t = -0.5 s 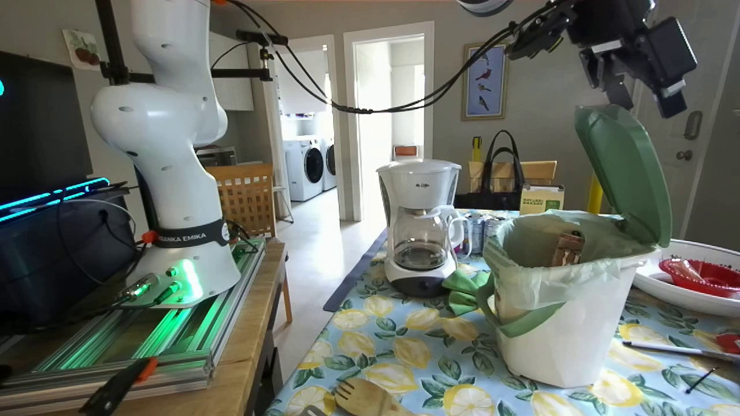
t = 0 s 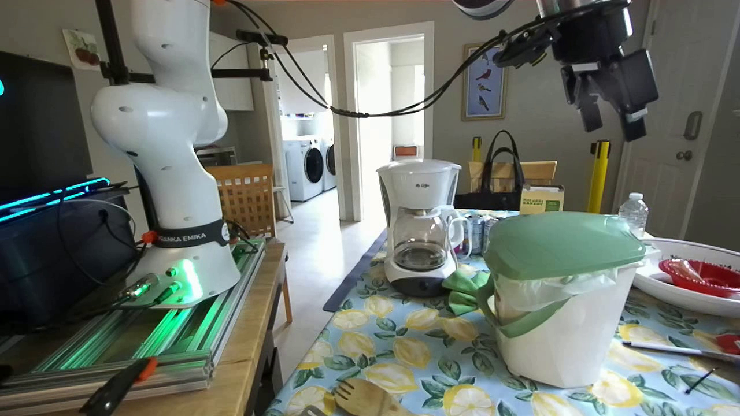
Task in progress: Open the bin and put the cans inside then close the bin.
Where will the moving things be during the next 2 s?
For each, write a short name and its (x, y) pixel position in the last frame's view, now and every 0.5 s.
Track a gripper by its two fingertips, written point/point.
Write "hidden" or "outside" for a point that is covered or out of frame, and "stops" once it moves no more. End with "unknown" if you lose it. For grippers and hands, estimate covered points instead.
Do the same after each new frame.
gripper: (635, 138)/(596, 130) (602, 145)/(568, 137) (542, 158)/(518, 150) (505, 163)/(489, 153) (490, 163)/(476, 154)

